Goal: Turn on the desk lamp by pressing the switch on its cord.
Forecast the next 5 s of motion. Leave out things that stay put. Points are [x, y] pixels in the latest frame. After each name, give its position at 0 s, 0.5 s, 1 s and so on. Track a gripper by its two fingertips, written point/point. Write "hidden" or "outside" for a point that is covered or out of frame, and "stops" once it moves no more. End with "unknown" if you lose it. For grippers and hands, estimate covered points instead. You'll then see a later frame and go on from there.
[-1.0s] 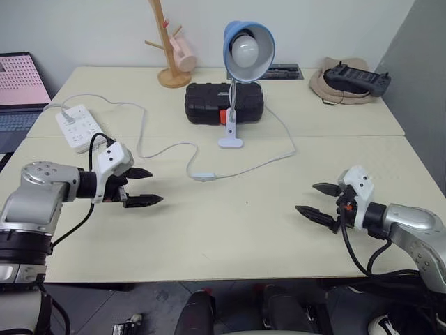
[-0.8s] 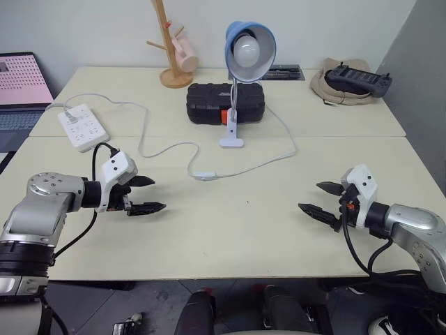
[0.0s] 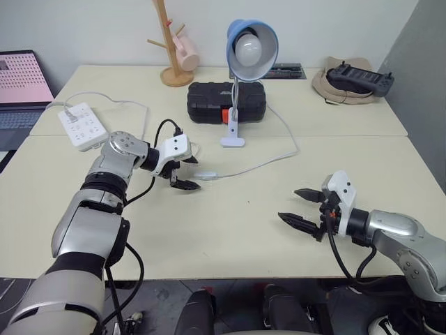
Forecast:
white inline cord switch: [206, 175] [208, 175] [208, 175] [215, 174] [247, 164] [266, 160] [266, 161] [265, 156] [254, 152] [226, 165] [224, 174]
left gripper: [201, 187]/[199, 163] [201, 186]/[200, 166] [205, 185]/[203, 172] [212, 181]/[209, 173] [245, 175]/[242, 174] [265, 176]/[263, 178] [265, 177]/[263, 178] [264, 173]/[262, 175] [252, 166]/[250, 168] [225, 173]/[222, 166] [224, 182]/[223, 165]
right gripper: [277, 214]/[293, 191] [281, 210]/[299, 189] [282, 208]/[301, 187] [281, 204]/[299, 186] [271, 177]/[280, 174] [261, 161]/[265, 167] [259, 161]/[263, 167] [261, 167]/[264, 169] [273, 191]/[279, 186] [282, 196]/[302, 176] [282, 202]/[303, 183]

